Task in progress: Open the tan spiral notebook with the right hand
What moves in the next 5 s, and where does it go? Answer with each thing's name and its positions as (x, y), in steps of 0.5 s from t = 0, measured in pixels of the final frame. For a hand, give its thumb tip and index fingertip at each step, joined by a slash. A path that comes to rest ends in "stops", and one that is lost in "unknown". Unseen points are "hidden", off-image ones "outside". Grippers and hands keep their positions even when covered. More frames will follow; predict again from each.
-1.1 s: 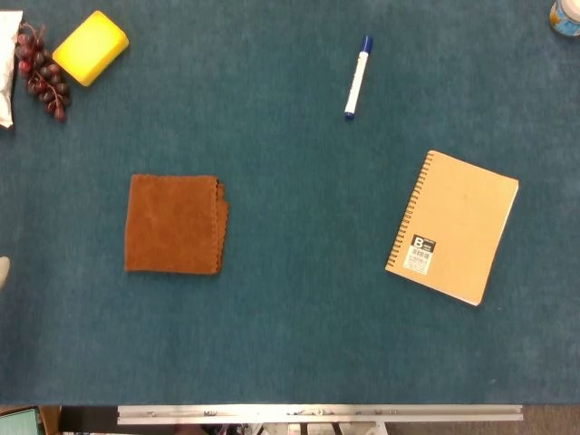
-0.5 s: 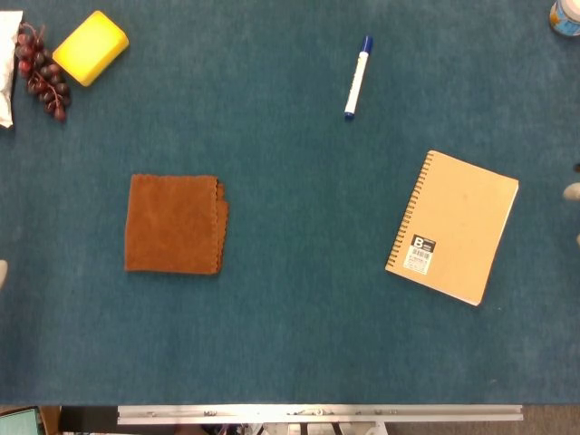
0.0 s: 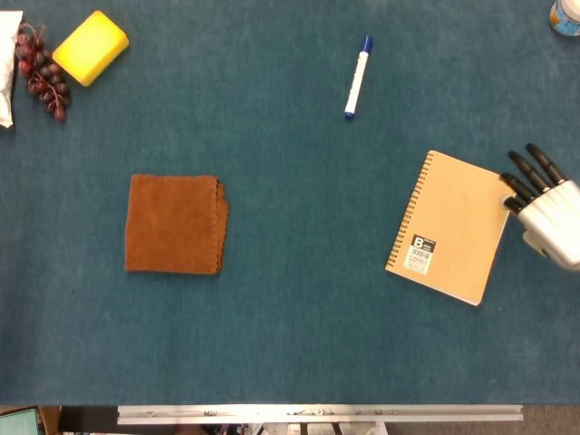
tan spiral notebook: (453, 227) (453, 227) (450, 225) (426, 218) (391, 210) (374, 203) (403, 212) (440, 227) (429, 220) (407, 215) (407, 215)
right robot hand: (525, 234)/(504, 201) (503, 227)/(480, 205) (495, 223)/(471, 204) (471, 221)/(451, 204) (439, 220)/(422, 208) (416, 207)/(400, 195) (440, 205)/(430, 196) (447, 189)/(436, 178) (388, 173)/(374, 162) (359, 173)/(314, 131) (417, 187)/(371, 137)

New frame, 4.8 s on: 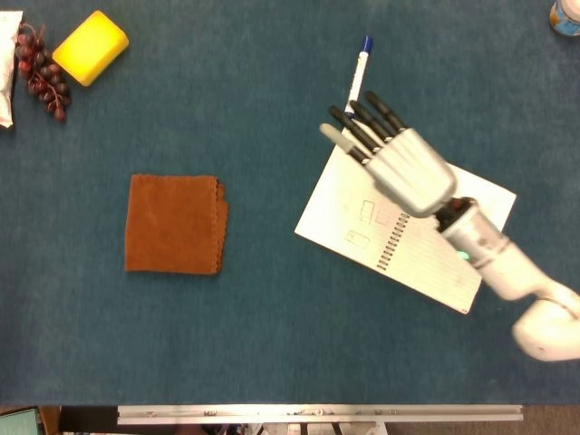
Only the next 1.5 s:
right robot hand: (369, 176)/(322, 128) (490, 203)/(445, 150) (518, 204)/(481, 150) (499, 188)/(459, 134)

